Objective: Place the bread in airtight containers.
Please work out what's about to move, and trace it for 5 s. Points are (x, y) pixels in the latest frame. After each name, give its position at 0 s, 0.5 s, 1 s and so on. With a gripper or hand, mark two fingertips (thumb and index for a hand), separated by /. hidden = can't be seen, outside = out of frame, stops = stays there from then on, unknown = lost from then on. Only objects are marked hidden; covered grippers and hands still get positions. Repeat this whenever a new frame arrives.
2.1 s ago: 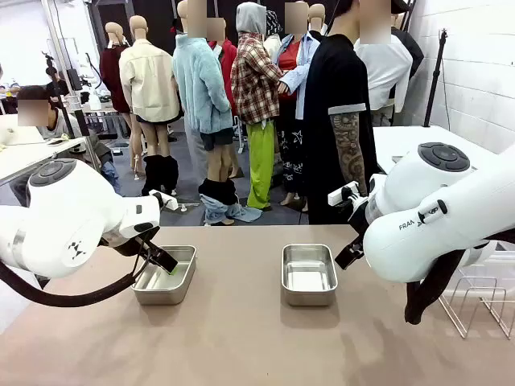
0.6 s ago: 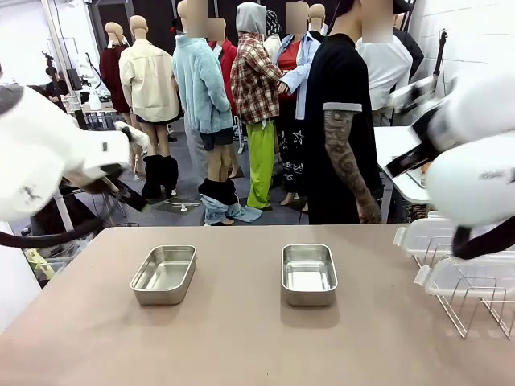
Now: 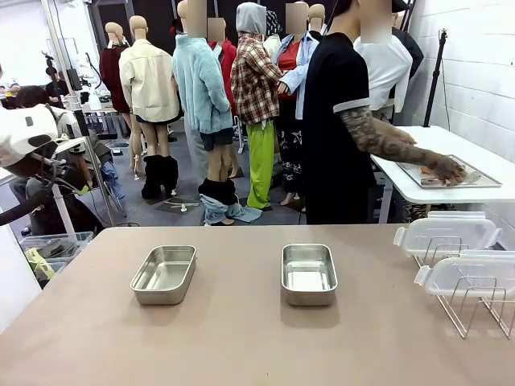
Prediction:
metal baking tray: (447, 171) (443, 169) (403, 168) (356, 167) (319, 173) (286, 181) (253, 188) (246, 190) (246, 189) (248, 188) (251, 187)
golden croissant: (427, 168) (425, 165) (400, 161) (369, 157) (340, 164) (312, 173) (284, 182) (278, 184) (279, 183) (281, 182) (284, 181)
golden croissant: hidden hidden hidden (337, 161) (312, 167) (282, 175) (251, 183) (243, 185) (244, 184) (247, 183) (250, 182)
metal tongs: (451, 179) (446, 175) (391, 171) (323, 166) (283, 170) (251, 177) (218, 184) (210, 185) (211, 184) (214, 183) (217, 182)
hand on the left: (462, 167)/(466, 176) (461, 170)/(462, 183) (395, 166)/(392, 181) (313, 160)/(305, 177) (271, 163)/(261, 179) (238, 167)/(227, 183) (205, 171)/(193, 187) (197, 173)/(185, 189) (198, 172)/(186, 188) (200, 172)/(187, 186) (202, 173)/(191, 186)
hand on the right: (408, 142)/(416, 143) (417, 140)/(427, 140) (407, 136)/(415, 145) (392, 132)/(398, 151) (368, 143)/(372, 163) (341, 158)/(345, 176) (314, 172)/(317, 189) (308, 176)/(311, 192) (309, 174)/(312, 191) (310, 173)/(314, 191) (313, 173)/(317, 190)
robot's left gripper: (83, 192)/(50, 182) (82, 193)/(49, 182) (82, 193)/(49, 182) (82, 193)/(49, 182) (82, 193)/(49, 182) (82, 193)/(49, 182) (82, 193)/(49, 182) (82, 193)/(49, 182) (85, 192)/(52, 181) (122, 188)/(89, 175) (132, 208)/(95, 210)
robot's right gripper: outside outside outside outside outside outside outside outside outside outside/(466, 140) (436, 189)/(392, 189)

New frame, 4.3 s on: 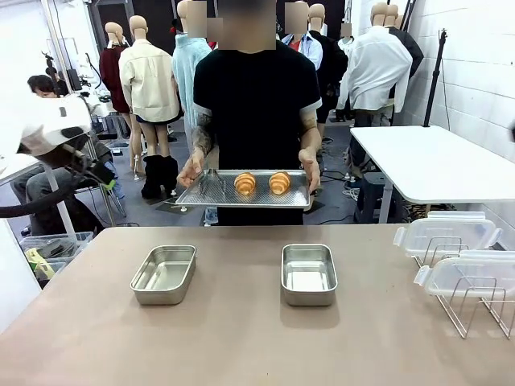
hand on the left: (199, 171)/(186, 187) (201, 172)/(190, 186) (204, 173)/(193, 186) (206, 174)/(196, 186) (207, 174)/(196, 186) (207, 175)/(196, 187) (207, 176)/(196, 188) stops
robot's left gripper: (111, 186)/(79, 172) (129, 200)/(93, 194) (134, 209)/(97, 211) (140, 214)/(104, 219) (149, 230)/(113, 237) (152, 248)/(118, 257) (153, 253)/(119, 262) (155, 257)/(121, 265) (158, 266)/(124, 274) (163, 276)/(131, 284) (160, 278)/(142, 283)
robot's right gripper: outside (453, 165)/(405, 168) (430, 200)/(388, 198) (410, 206)/(369, 206) (374, 244)/(337, 247) (364, 254)/(331, 257) (356, 249)/(323, 253) (355, 254)/(322, 260) (346, 264)/(314, 267) (341, 270)/(315, 272) (332, 272)/(323, 272)

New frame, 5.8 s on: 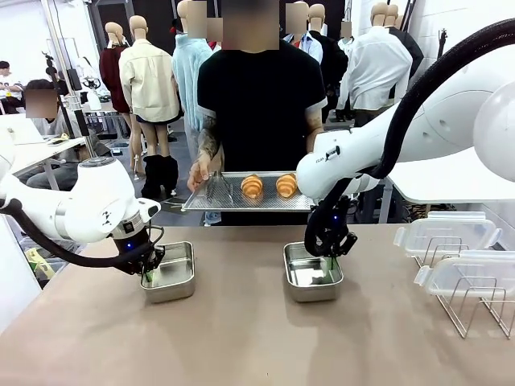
stainless steel container: (168, 272) (168, 272) (168, 272) (169, 258) (170, 252) stops
stainless steel container: (313, 272) (311, 272) (311, 272) (308, 255) (306, 247) (304, 241) stops
metal baking tray: (253, 191) (253, 191) (251, 191) (250, 191) (248, 187) (246, 183) (246, 187) (246, 191) (246, 191) (248, 192) (250, 192)
golden croissant: (252, 187) (251, 187) (250, 187) (249, 186) (248, 182) (246, 178) (245, 182) (244, 186) (245, 185) (213, 175) (197, 195)
metal tongs: (219, 187) (218, 187) (217, 187) (217, 186) (214, 181) (212, 175) (224, 170) (236, 166) (239, 167) (213, 161) (204, 162)
hand on the left: (205, 179)/(194, 192) (205, 179)/(194, 192) (205, 179)/(193, 192) (204, 178)/(192, 192) (210, 172)/(195, 184) (219, 166)/(200, 175) (229, 162)/(211, 169) (239, 158)/(223, 164) (241, 158)/(227, 164) (219, 149)/(203, 153) (210, 150)/(193, 155)
hand on the right: (315, 178)/(319, 194) (315, 178)/(319, 194) (313, 178)/(317, 194) (312, 178)/(316, 194) (310, 181)/(316, 191) (308, 183)/(315, 188) (308, 187)/(315, 191) (307, 190)/(315, 193) (308, 191)/(315, 194) (310, 189)/(317, 193) (312, 188)/(318, 192)
robot's left gripper: (151, 281)/(150, 281) (151, 281)/(151, 281) (151, 281)/(151, 281) (155, 264)/(154, 264) (154, 252)/(154, 252) stops
robot's right gripper: (331, 270)/(329, 270) (328, 270)/(327, 270) (328, 270)/(327, 270) (328, 255)/(327, 255) (326, 240)/(325, 240) stops

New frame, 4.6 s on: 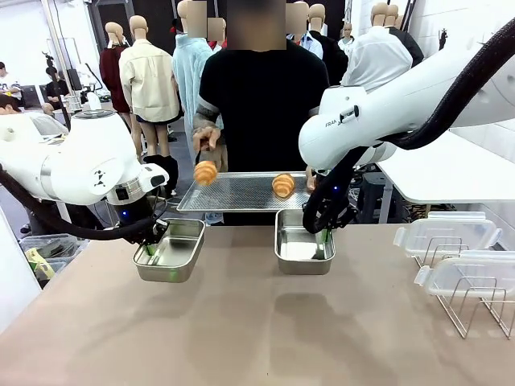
stainless steel container: (170, 250) (170, 250) (170, 250) (170, 250) (170, 250) (170, 250) (169, 251) (163, 261) (155, 276) stops
golden croissant: (283, 186) (285, 185) (287, 184) (288, 183) (281, 181) (275, 179) (276, 179) (281, 179) (287, 179) stops
golden croissant: (205, 172) (195, 201) (186, 229) (178, 252) (178, 252) (178, 252) (178, 252) (172, 263) (164, 276) stops
metal tongs: (207, 159) (203, 163) (199, 167) (197, 170) (204, 174) (211, 178) (211, 178) (216, 178) (222, 178) stops
hand on the left: (213, 147)/(197, 150) (209, 151)/(193, 156) (205, 155)/(188, 162) (203, 160)/(185, 168) (207, 165)/(191, 173) (212, 170)/(197, 179) (212, 170)/(197, 179) (218, 170)/(202, 178) (224, 170)/(207, 177) stops
hand on the right: (311, 189)/(317, 193) (312, 188)/(318, 192) (314, 187)/(320, 191) (314, 185)/(320, 190) (308, 183)/(314, 188) (302, 180)/(309, 186) (303, 180)/(310, 186) (308, 180)/(315, 185) (313, 180)/(320, 185) stops
robot's left gripper: (154, 254)/(154, 254) (154, 254)/(154, 254) (154, 254)/(154, 254) (154, 254)/(154, 254) (154, 254)/(154, 254) (154, 254)/(154, 254) (154, 254)/(154, 254) (147, 263)/(146, 263) (140, 280)/(140, 280) (145, 279)/(138, 279) (148, 263)/(126, 262)

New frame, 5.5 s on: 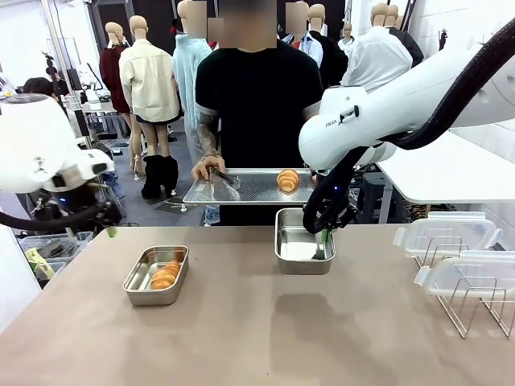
metal baking tray: (253, 187) (252, 187) (252, 187) (251, 187) (240, 192) (234, 195) (241, 190) (250, 184) (255, 183) (255, 186) (250, 184)
golden croissant: (288, 180) (288, 180) (287, 180) (286, 180) (275, 185) (271, 187) (251, 182) (268, 208) (299, 238) (291, 240) (291, 240)
metal tongs: (221, 179) (221, 179) (220, 179) (220, 179) (243, 163) (255, 163) (237, 164) (251, 182) (275, 199) (254, 184) (222, 179)
hand on the left: (223, 171)/(207, 179) (223, 171)/(206, 179) (223, 171)/(206, 179) (222, 171)/(205, 179) (242, 153)/(228, 163) (251, 150)/(239, 160) (234, 150)/(222, 161) (246, 163)/(230, 174) (268, 179)/(253, 189) (250, 166)/(234, 173) (223, 167)/(207, 176)
hand on the right: (314, 181)/(320, 187) (314, 181)/(320, 187) (314, 181)/(320, 187) (313, 181)/(319, 187) (304, 186)/(311, 192) (298, 189)/(305, 195) (305, 187)/(311, 192) (313, 182)/(318, 187) stops
robot's left gripper: (115, 237)/(80, 235) (66, 231)/(29, 234) stops

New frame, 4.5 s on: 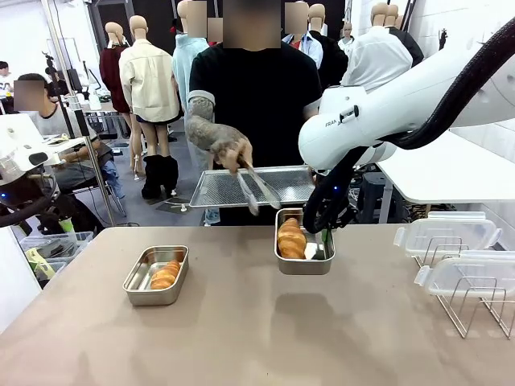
stainless steel container: (304, 241) (304, 241) (304, 241) (304, 241) (304, 241) (306, 245) (310, 254) (309, 265) (307, 270) stops
metal baking tray: (255, 186) (250, 184) (245, 185) (242, 184) (241, 184) (242, 184) (247, 184) stops
golden croissant: (291, 240) (291, 240) (291, 240) (291, 240) (291, 240) (293, 244) (298, 254) (297, 264) (295, 269) stops
metal tongs: (254, 184) (222, 179) (212, 180) (210, 180) (209, 181) (210, 181) (215, 180) stops
hand on the left: (250, 166)/(234, 173) (223, 167)/(207, 176) (217, 167)/(194, 172) (203, 165)/(186, 176) (197, 165)/(182, 177) (197, 166)/(183, 178) (200, 167)/(189, 177) stops
hand on the right: (315, 179)/(321, 185) (311, 180)/(318, 186) (307, 181)/(313, 186) (303, 180)/(310, 185) (301, 180)/(309, 186) (303, 180)/(310, 187) (308, 180)/(315, 187) stops
robot's right gripper: (325, 241)/(324, 241) (325, 241)/(324, 241) (325, 241)/(324, 241) (325, 241)/(324, 241) (325, 241)/(324, 241) (327, 247)/(325, 247) (333, 257)/(331, 257) (327, 267)/(326, 267) (332, 264)/(318, 263) (350, 242)/(317, 243) (392, 213)/(351, 218)

